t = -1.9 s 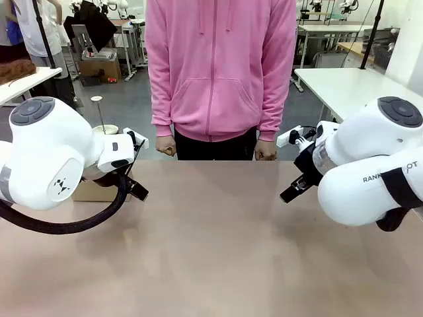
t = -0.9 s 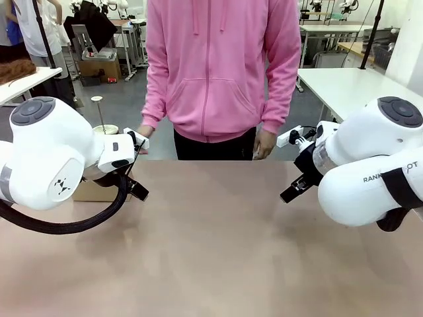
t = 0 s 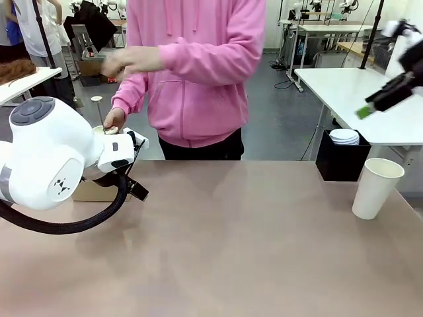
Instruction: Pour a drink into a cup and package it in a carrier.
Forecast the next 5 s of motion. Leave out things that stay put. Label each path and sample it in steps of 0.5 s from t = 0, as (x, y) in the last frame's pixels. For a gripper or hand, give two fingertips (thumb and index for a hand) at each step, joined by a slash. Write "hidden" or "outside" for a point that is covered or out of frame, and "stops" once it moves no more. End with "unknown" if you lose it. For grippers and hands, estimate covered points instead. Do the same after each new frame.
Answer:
white paper cup: (375, 189) (375, 189) (375, 189) (375, 189) (375, 189) (375, 189) (375, 189) (373, 188) (369, 187) (367, 186) (374, 184)
hand on the right: (118, 79)/(102, 73) (71, 102)/(61, 98) (74, 109)/(63, 103) (74, 110)/(64, 104) (76, 111)/(65, 105) (79, 113)/(67, 106) (81, 115)/(69, 108) (84, 118)/(71, 111) (86, 120)/(74, 114) (90, 125)/(78, 118) (93, 129)/(81, 122)
robot's right gripper: (366, 104)/(356, 115) (381, 128)/(382, 142) (380, 128)/(381, 142) outside/(422, 145) outside (404, 178)/(410, 193) (390, 180)/(395, 196) (376, 178)/(379, 192) (366, 176)/(368, 190) (355, 176)/(357, 189) (357, 177)/(358, 188)

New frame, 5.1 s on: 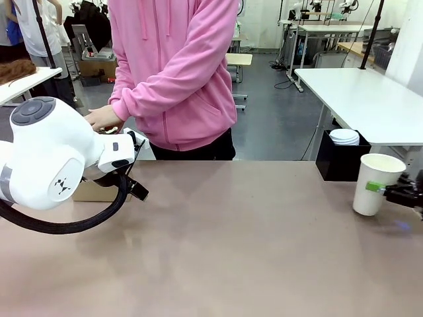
white paper cup: (376, 184) (373, 144) (291, 124) (260, 138) (254, 149) stops
glass French press: (110, 150) (110, 150) (110, 150) (120, 149) (147, 119) (172, 88) (184, 75) (189, 82) (210, 89) (225, 102) (228, 110)
hand on the left: (106, 127)/(112, 133) (107, 128)/(112, 134) (108, 128)/(113, 134) (118, 128)/(123, 135) (143, 98)/(145, 106) (159, 63)/(159, 73) (167, 54)/(171, 62) (172, 58)/(175, 68) (198, 65)/(196, 74) (223, 77)/(218, 85) (233, 85)/(227, 92)
hand on the right: (94, 130)/(81, 122) (95, 131)/(83, 124) (96, 133)/(85, 125) (98, 130)/(91, 125) (130, 99)/(115, 98) (159, 60)/(144, 57) (175, 45)/(161, 40) (181, 51)/(170, 49) (200, 51)/(206, 55) (224, 60)/(238, 73) (232, 68)/(249, 86)
robot's right gripper: (363, 175)/(364, 186) (362, 133)/(359, 139) (285, 115)/(275, 117) (259, 129)/(246, 133) (252, 141)/(240, 145) stops

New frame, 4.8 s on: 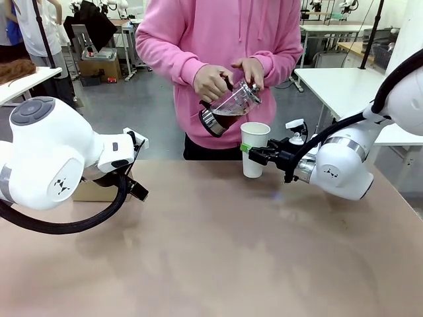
glass French press: (229, 108) (226, 112) (225, 114) (226, 113) (227, 112) (228, 111) (226, 116) (210, 117) (149, 127) (135, 135) (122, 142)
hand on the left: (232, 83)/(227, 90) (234, 87)/(228, 93) (237, 89)/(231, 95) (241, 84)/(233, 93) (242, 83)/(235, 92) (243, 83)/(238, 92) (233, 88)/(227, 98) (197, 97)/(196, 106) (143, 102)/(141, 112) (148, 121)/(145, 128) (154, 139)/(149, 144)
hand on the right: (232, 65)/(249, 83) (232, 71)/(250, 90) (233, 75)/(252, 95) (235, 75)/(254, 96) (235, 75)/(256, 98) (238, 76)/(257, 99) (230, 79)/(249, 95) (198, 83)/(206, 87) (149, 97)/(135, 100) (178, 105)/(168, 112) (208, 113)/(200, 124)

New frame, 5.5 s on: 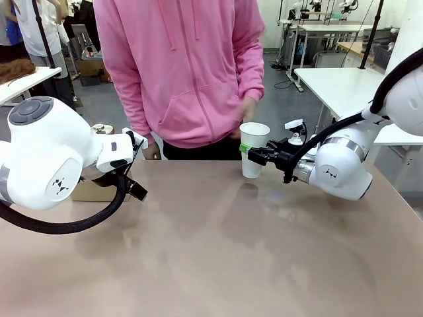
white plastic lid: hidden hidden hidden hidden (280, 115) (256, 125) (255, 130) stops
hand on the left: (159, 158)/(153, 159) (177, 158)/(171, 162) (207, 152)/(205, 155) (230, 149)/(232, 154) (238, 147)/(240, 167) (241, 142)/(244, 168) (241, 140)/(246, 167) (242, 140)/(246, 165) (242, 140)/(245, 165) (235, 137)/(236, 163) (195, 146)/(192, 159)
hand on the right: (237, 122)/(233, 135) (280, 124)/(291, 128) (310, 123)/(322, 127) (333, 114)/(349, 120) (275, 107)/(283, 118) (249, 115)/(254, 129) (243, 121)/(246, 134) (242, 123)/(241, 135) (240, 125)/(245, 133) (249, 112)/(261, 120) (259, 120)/(270, 127)

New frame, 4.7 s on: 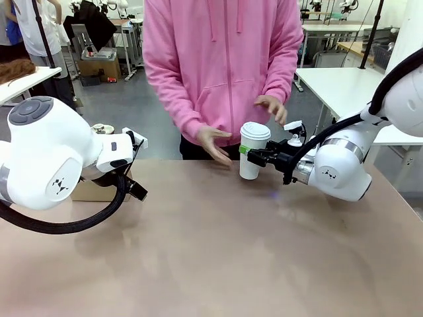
white paper cup: (252, 151) (252, 151) (253, 146) (261, 113) (282, 74) (289, 68) stops
glass French press: (108, 150) (108, 150) (108, 150) (111, 149) (147, 137) (200, 125) (252, 102) (291, 75) (319, 63) hidden hidden
white plastic lid: (255, 130) (255, 130) (256, 124) (263, 87) (287, 37) (295, 29) stops
hand on the left: (231, 135)/(230, 160) (171, 153)/(166, 158) (121, 135)/(126, 141) (108, 123)/(116, 132) (146, 108)/(143, 116) (191, 105)/(189, 114) (241, 90)/(239, 97) (272, 69)/(273, 77) outside outside outside
hand on the right: (255, 103)/(270, 113) (262, 131)/(271, 137) (265, 146)/(269, 152) (266, 151)/(265, 157) (264, 144)/(263, 150) (254, 128)/(253, 133) outside (244, 110)/(242, 113) outside outside outside
robot's left gripper: (145, 198)/(123, 184) (145, 198)/(123, 184) (145, 198)/(123, 184) (145, 198)/(123, 184) (145, 198)/(123, 183) (145, 198)/(123, 183) (145, 198)/(123, 183) (145, 198)/(123, 183) (138, 183)/(115, 169) (113, 132)/(86, 122) (107, 122)/(77, 116)
robot's right gripper: (252, 143)/(241, 148) (252, 143)/(241, 148) (252, 143)/(241, 148) (258, 108)/(246, 113) (277, 63)/(264, 65) (287, 59)/(273, 62) stops

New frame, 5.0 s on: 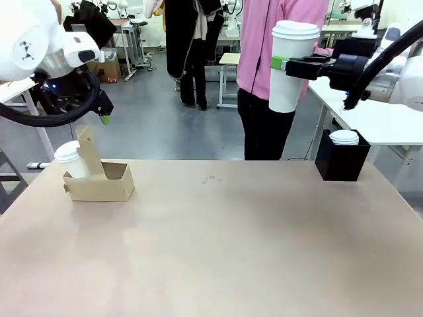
brown cardboard cup carrier: (98, 176) (98, 176) (98, 176) (98, 176) (97, 176) (96, 176) (110, 177) (127, 180) (159, 195) (190, 218) (194, 223)
white lidded coffee cup: (77, 168) (77, 168) (77, 168) (77, 168) (76, 168) (75, 168) (87, 168) (102, 167) (135, 182) (170, 205) (175, 211)
hand on the left: outside outside outside outside outside outside outside outside outside (257, 90)/(253, 92) (237, 92)/(233, 94)
robot's left gripper: (107, 122)/(77, 116) (106, 130)/(76, 126) (99, 134)/(74, 132) (89, 137)/(83, 137) (89, 138)/(86, 138) (88, 138)/(87, 138) (83, 129)/(82, 129) (95, 115)/(94, 115) (154, 143)/(153, 143) (191, 172)/(191, 172) (196, 179)/(195, 179)

